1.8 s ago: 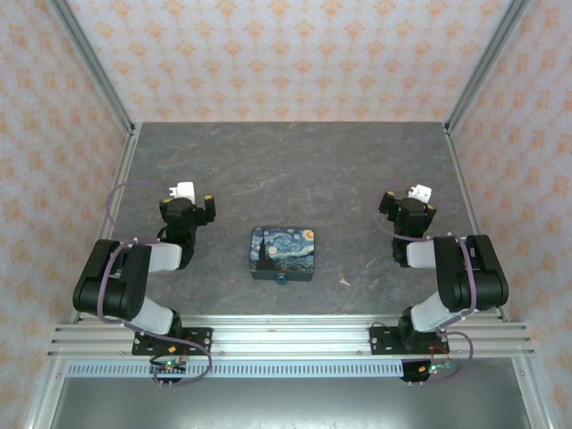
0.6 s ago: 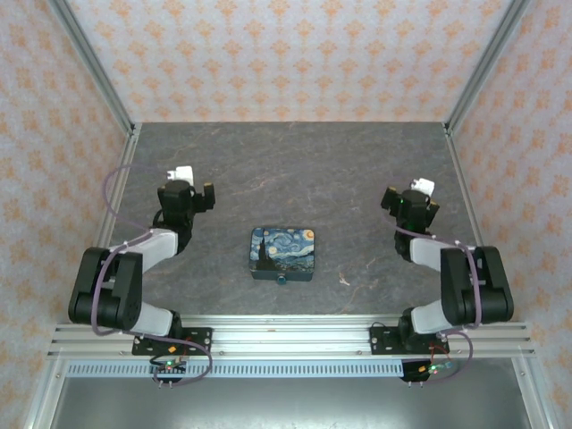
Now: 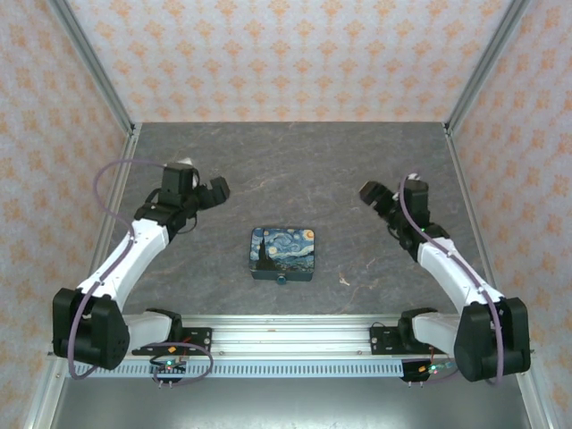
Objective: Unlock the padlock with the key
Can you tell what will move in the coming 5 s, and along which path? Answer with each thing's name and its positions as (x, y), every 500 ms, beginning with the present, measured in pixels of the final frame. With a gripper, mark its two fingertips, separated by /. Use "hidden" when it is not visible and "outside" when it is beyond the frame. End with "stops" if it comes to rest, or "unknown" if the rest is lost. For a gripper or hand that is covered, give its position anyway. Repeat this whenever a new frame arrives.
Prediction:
Starry Night tin box with lock: (282, 254) (282, 254) (284, 241) (287, 227) (295, 213) stops
left gripper: (217, 179)/(227, 190) (250, 219)/(254, 235) (263, 214)/(264, 230) (275, 205)/(275, 222) (285, 189)/(284, 206) (276, 190)/(275, 207) (268, 191)/(266, 208) (266, 192)/(264, 209) (267, 194)/(265, 212) stops
right gripper: (368, 182)/(361, 192) (316, 225)/(315, 240) (314, 217)/(314, 232) (313, 207)/(314, 221) (318, 196)/(317, 210) (325, 223)/(324, 238) (332, 249)/(331, 265) (333, 265)/(336, 277) (331, 273)/(342, 279) (329, 281)/(347, 281) (324, 272)/(340, 274)

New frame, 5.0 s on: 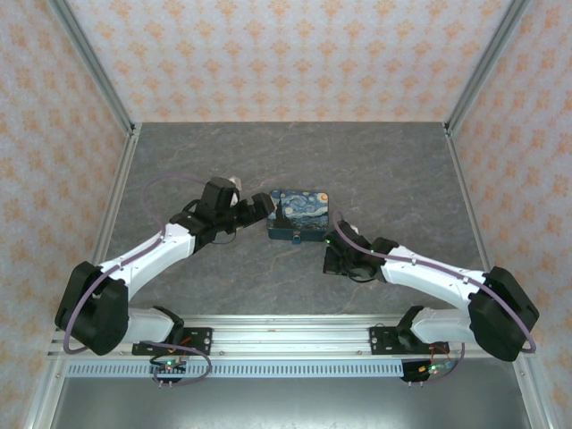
small silver key: hidden hidden (326, 276) (325, 279) (324, 281) (324, 283) (324, 285) hidden hidden hidden (320, 290)
left gripper: (271, 195)/(268, 213) (276, 198)/(272, 216) (277, 199)/(272, 217) stops
right gripper: (324, 272)/(340, 274) (320, 273)/(337, 277) (316, 272)/(332, 275) (317, 276)/(333, 278) (315, 279)/(334, 280) (309, 280)/(327, 280) (311, 282)/(328, 283) (312, 283)/(332, 288) (312, 286)/(332, 290) (313, 289)/(331, 292) (315, 291)/(330, 293)

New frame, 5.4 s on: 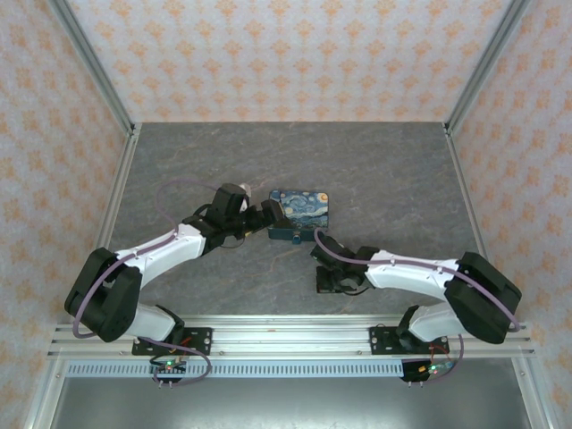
small silver key: hidden (317, 290) hidden hidden (317, 289) (317, 289) hidden hidden (320, 287) (325, 287) (329, 285)
left gripper: (280, 202)/(275, 220) (284, 204)/(279, 222) (287, 206)/(282, 224) (288, 206)/(282, 224) (288, 206)/(282, 224) (288, 207)/(283, 225) (290, 208)/(284, 226) (291, 212)/(285, 229) stops

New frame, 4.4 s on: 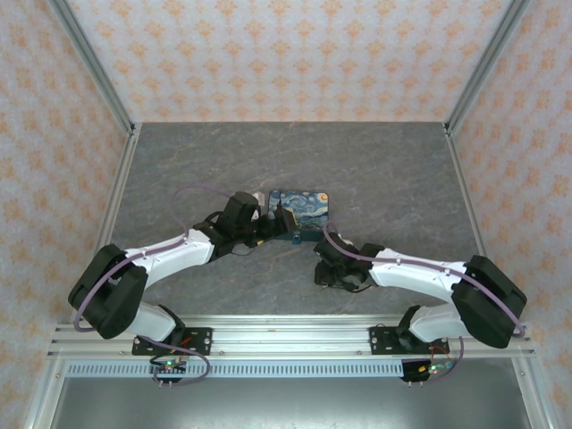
small silver key: (324, 287) (328, 285) (332, 284) (335, 283) (335, 285) (333, 284) (330, 284) (329, 283) hidden hidden (315, 241)
left gripper: (293, 213)/(287, 230) (293, 213)/(287, 230) (294, 213)/(288, 230) (294, 214)/(288, 230) (294, 214)/(288, 230) (294, 214)/(288, 230) (294, 214)/(288, 230) (295, 214)/(288, 230) (301, 217)/(294, 233) (305, 219)/(298, 235) (309, 221)/(300, 235)
right gripper: (316, 283)/(329, 286) (318, 282)/(332, 284) (319, 280)/(336, 283) (320, 280)/(339, 282) (322, 286)/(341, 286) (323, 285)/(339, 285) (322, 284)/(336, 284) (324, 285)/(333, 285) (323, 282)/(329, 282) (322, 267)/(325, 269) (317, 242)/(317, 247)

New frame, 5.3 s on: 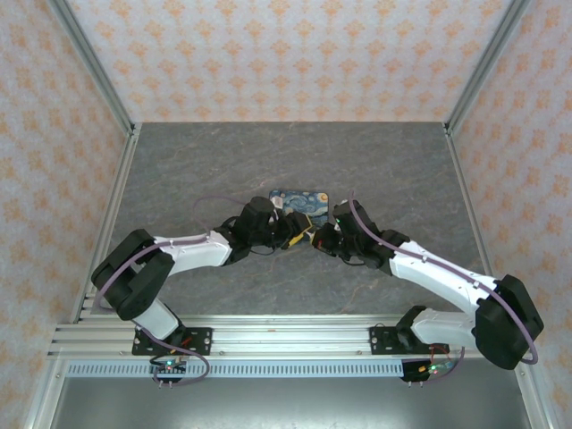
small silver key: (310, 235) (310, 235) (309, 235) hidden hidden hidden (318, 198) stops
left gripper: (311, 223)/(303, 233) (312, 225)/(305, 232) (313, 227)/(307, 231) (314, 222)/(311, 226) (316, 216)/(314, 220) (317, 206)/(316, 210) (318, 193)/(317, 197) (318, 188)/(317, 192) (318, 189)/(317, 192) (320, 186)/(317, 192) (309, 176)/(293, 195)
right gripper: (313, 235)/(312, 240) (312, 235)/(311, 240) (311, 234)/(309, 240) (320, 227)/(325, 240) (328, 220)/(340, 240) (330, 208)/(346, 233) (323, 196)/(333, 214) (318, 196)/(321, 203) stops

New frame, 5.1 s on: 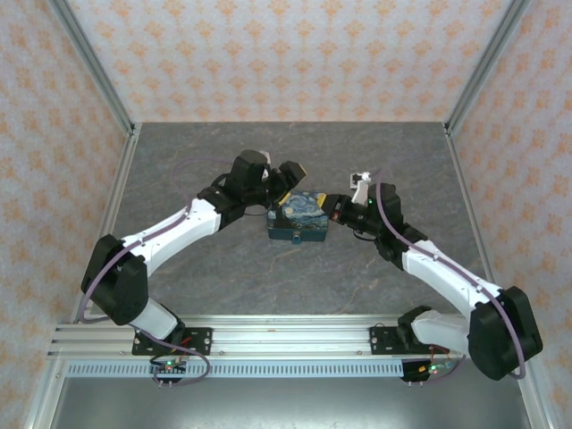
small silver key: (317, 202) (311, 203) (305, 204) (302, 205) (300, 205) (299, 203) (296, 194) (294, 179) (293, 167) stops
left gripper: (306, 173)/(288, 196) (303, 183)/(286, 205) (301, 191)/(286, 212) (303, 196)/(291, 212) (303, 199)/(297, 207) (301, 196)/(298, 201) (297, 185)/(295, 189) (294, 168)/(293, 172) (290, 154)/(290, 159) stops
right gripper: (318, 198)/(319, 202) (312, 200)/(314, 202) (306, 202)/(309, 203) (303, 203)/(306, 203) (302, 203)/(306, 203) (303, 193)/(306, 205) (306, 182)/(316, 205) (305, 171)/(317, 196) (302, 160)/(310, 185) (293, 159)/(301, 182) (291, 162)/(299, 182)

